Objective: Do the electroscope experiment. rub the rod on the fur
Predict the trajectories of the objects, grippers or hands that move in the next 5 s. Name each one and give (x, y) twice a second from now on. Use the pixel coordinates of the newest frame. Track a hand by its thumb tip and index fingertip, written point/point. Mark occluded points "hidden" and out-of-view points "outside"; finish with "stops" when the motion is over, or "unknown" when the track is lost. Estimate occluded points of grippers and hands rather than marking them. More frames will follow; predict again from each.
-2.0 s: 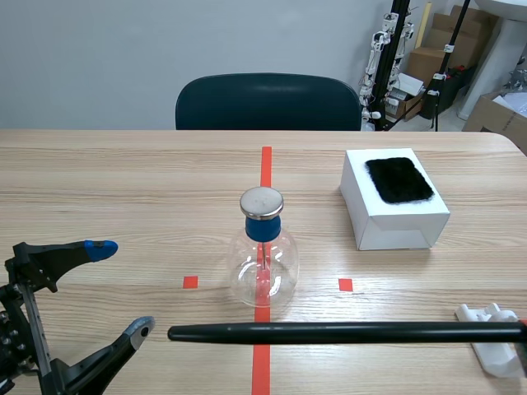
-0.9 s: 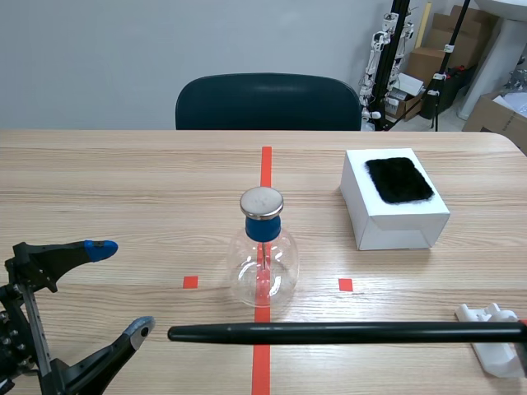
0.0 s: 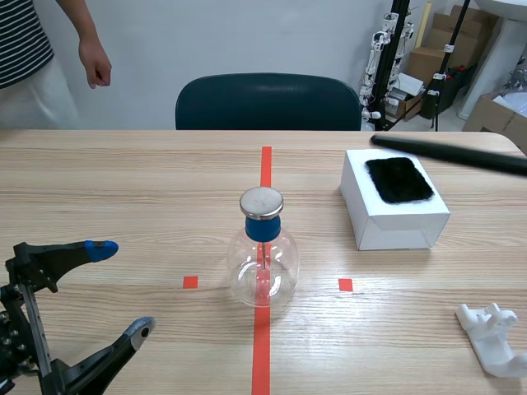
black rod: (451, 154) hidden (483, 102) (477, 139) (471, 166) (467, 171) (468, 175) (467, 176) (461, 177) stops
hand on the left: outside (41, 84)/(37, 91) (205, 86)/(197, 92) (380, 73)/(383, 81) outside outside (514, 25)/(509, 27) (457, 29)/(450, 31) (355, 26)/(349, 27) (238, 34)/(232, 36) (117, 58)/(110, 61)
hand on the right: (92, 87)/(100, 84) (190, 65)/(196, 66) outside outside outside outside outside outside (431, 87)/(439, 91) (326, 86)/(333, 92) (223, 92)/(232, 97)

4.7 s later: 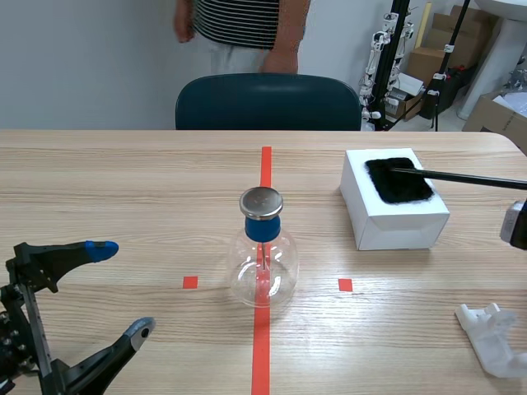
black rod: (462, 178) (460, 178) (468, 176) (463, 178) (457, 181) (464, 172) (470, 148) (452, 155) (430, 255) (436, 278) (443, 300)
hand on the left: (189, 39)/(182, 41) (69, 70)/(62, 74) outside outside outside outside outside outside outside outside outside
hand on the right: (262, 86)/(270, 92) (198, 96)/(206, 101) (128, 97)/(134, 103) (60, 104)/(68, 109) (9, 102)/(14, 108) outside outside outside outside outside outside

